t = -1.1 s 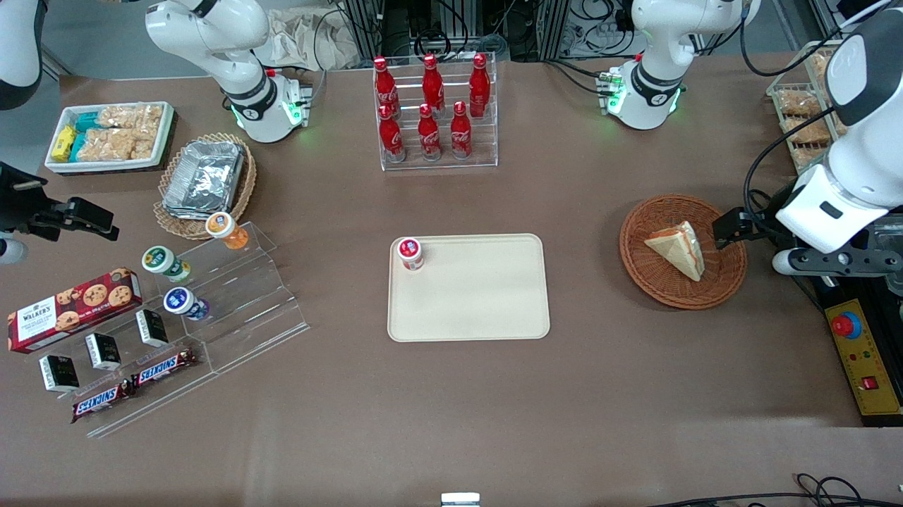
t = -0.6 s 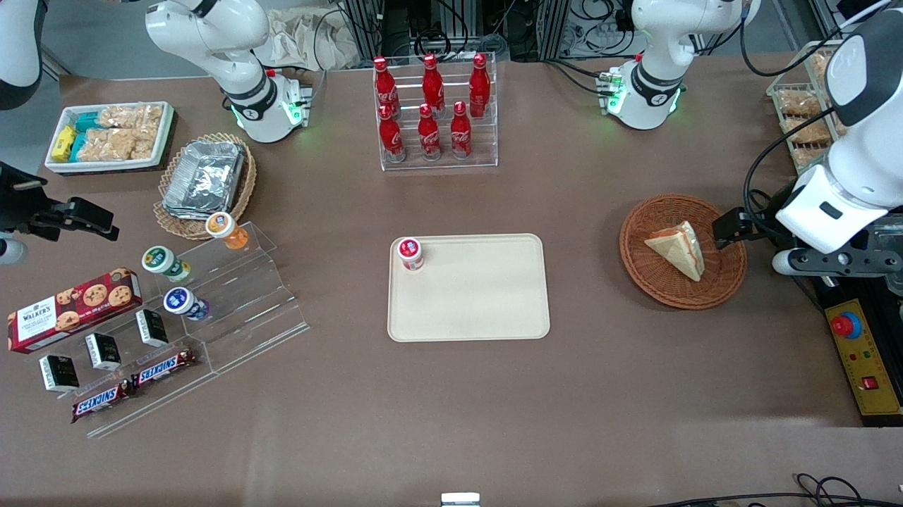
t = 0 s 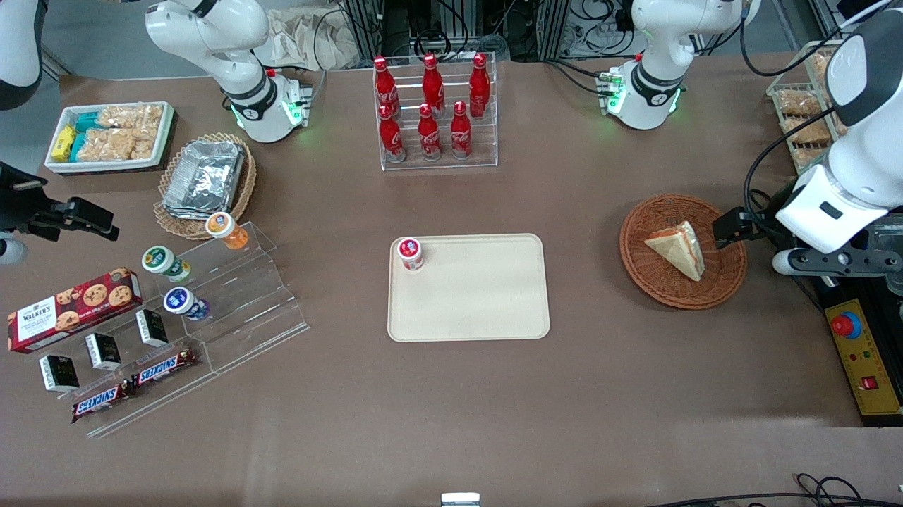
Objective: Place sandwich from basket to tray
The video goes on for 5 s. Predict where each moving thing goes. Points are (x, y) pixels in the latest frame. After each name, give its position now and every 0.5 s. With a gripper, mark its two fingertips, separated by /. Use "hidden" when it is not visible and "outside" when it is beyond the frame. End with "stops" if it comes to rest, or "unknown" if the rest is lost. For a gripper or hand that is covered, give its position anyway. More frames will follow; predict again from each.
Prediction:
gripper: (718, 245)/(775, 246) (715, 232)/(771, 232) (700, 213)/(752, 213) (704, 210)/(749, 203) (700, 229)/(734, 209) (684, 252)/(708, 226) (670, 257)/(691, 229) (670, 262)/(691, 234) (689, 257)/(713, 230) (680, 255)/(704, 228) (671, 261)/(693, 235)

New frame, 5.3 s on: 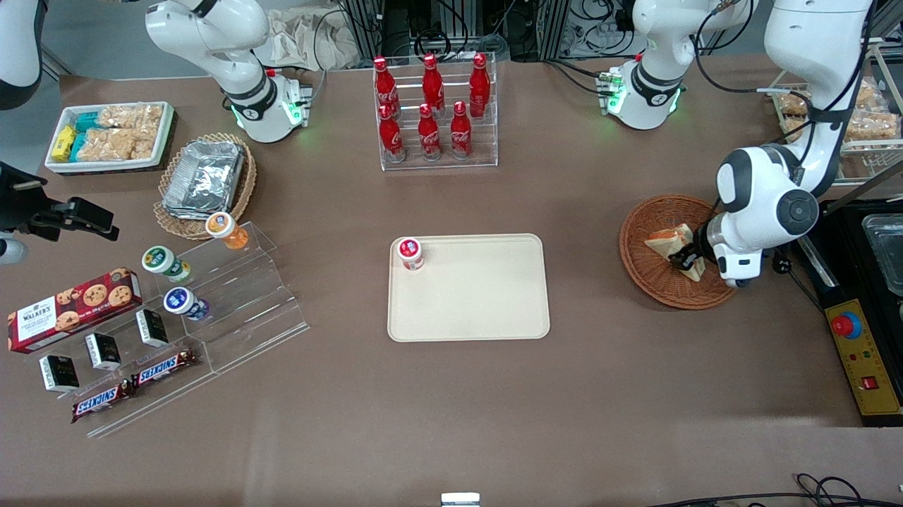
triangular sandwich: (679, 249) (690, 251) (702, 252) (657, 259) (607, 259) hidden hidden hidden (525, 289) stops
gripper: (673, 260)/(687, 241) (686, 256)/(692, 249) (703, 257)/(710, 249) (653, 266)/(661, 260) (577, 265)/(586, 262) (526, 276)/(537, 275) (523, 284)/(534, 283) (511, 294)/(543, 290) (537, 298)/(581, 291) (636, 296)/(687, 290) (737, 276)/(793, 275)

